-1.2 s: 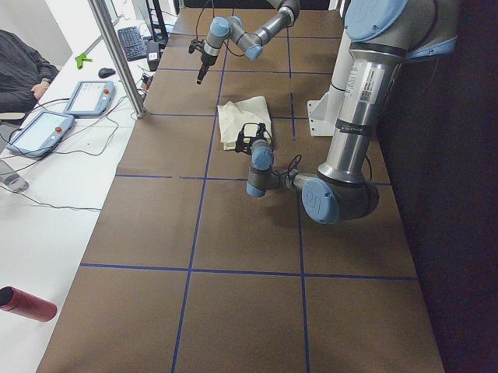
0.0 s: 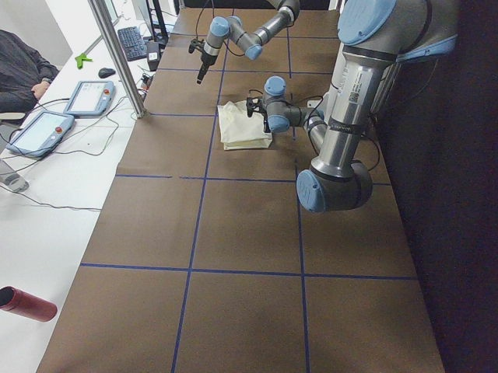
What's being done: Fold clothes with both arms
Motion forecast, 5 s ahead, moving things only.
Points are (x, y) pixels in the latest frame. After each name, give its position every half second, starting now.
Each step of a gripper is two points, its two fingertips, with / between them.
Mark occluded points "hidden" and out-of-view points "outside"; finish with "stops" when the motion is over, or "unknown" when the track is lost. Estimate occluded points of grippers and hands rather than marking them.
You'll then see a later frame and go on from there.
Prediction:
robot's left gripper: (265, 130)/(264, 114) (263, 136)/(262, 120) (267, 141)/(266, 126) (268, 141)/(268, 125) (253, 132)/(255, 116) (221, 136)/(229, 122) (189, 168)/(204, 154) (169, 233)/(186, 210) (173, 271)/(188, 244) (188, 279)/(200, 251) (189, 272)/(199, 244)
robot's right gripper: (199, 84)/(203, 74) (199, 84)/(203, 74) (199, 84)/(203, 74) (199, 84)/(204, 74) (200, 77)/(203, 67) (203, 45)/(203, 36) (214, 15)/(212, 8) (233, 2)/outside outside stops

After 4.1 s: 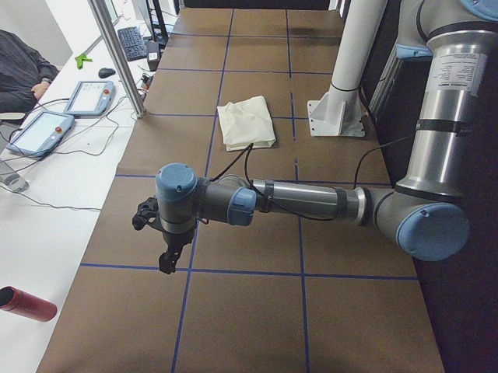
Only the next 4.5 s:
robot's left gripper: (177, 277)/(191, 250) (189, 276)/(200, 247) (189, 272)/(199, 243) (188, 273)/(198, 245) (188, 275)/(199, 247) (190, 277)/(201, 248) (191, 278)/(201, 249) (195, 281)/(205, 253) stops

